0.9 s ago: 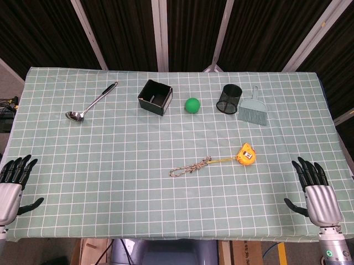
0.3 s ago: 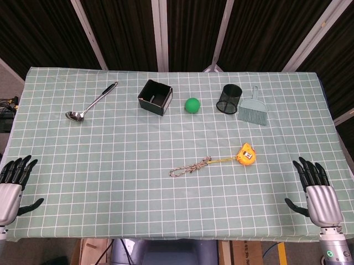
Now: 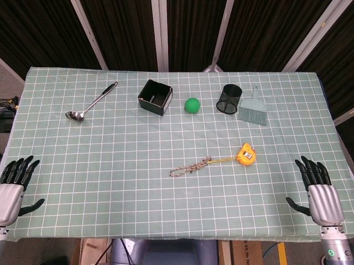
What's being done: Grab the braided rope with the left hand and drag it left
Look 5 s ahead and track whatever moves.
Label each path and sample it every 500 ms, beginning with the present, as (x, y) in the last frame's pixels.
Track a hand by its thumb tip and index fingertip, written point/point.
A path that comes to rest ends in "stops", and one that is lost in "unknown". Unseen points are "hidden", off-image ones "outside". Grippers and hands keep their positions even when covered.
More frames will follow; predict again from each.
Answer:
braided rope: (191, 168) (191, 168) (191, 168) (191, 168) (191, 168) (191, 168) (191, 168) (191, 168) (191, 166) (183, 157) (158, 144)
yellow tape measure: (246, 155) (246, 155) (246, 155) (246, 155) (246, 155) (246, 155) (246, 155) (246, 155) (245, 155) (238, 155) (210, 156)
left robot hand: (44, 200)/(39, 161) (56, 193)/(60, 155) (102, 172)/(111, 151) (147, 172)/(155, 158) (165, 177)/(170, 168) (170, 177)/(174, 171) (170, 177)/(174, 172) (171, 176)/(173, 174) (170, 172)/(172, 170) (161, 158)/(162, 155) (136, 140)/(137, 137)
right robot hand: (287, 198)/(295, 160) (287, 196)/(297, 158) (289, 194)/(303, 156) (290, 194)/(306, 156) stops

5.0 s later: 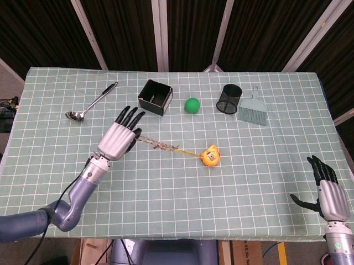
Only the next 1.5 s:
braided rope: (158, 144) (116, 132) (68, 124) (60, 125)
yellow tape measure: (210, 156) (166, 153) (116, 147) (110, 147)
left robot hand: (136, 140)/(137, 137) (93, 124)/(94, 121) (47, 115)/(48, 112) (36, 116)/(36, 113)

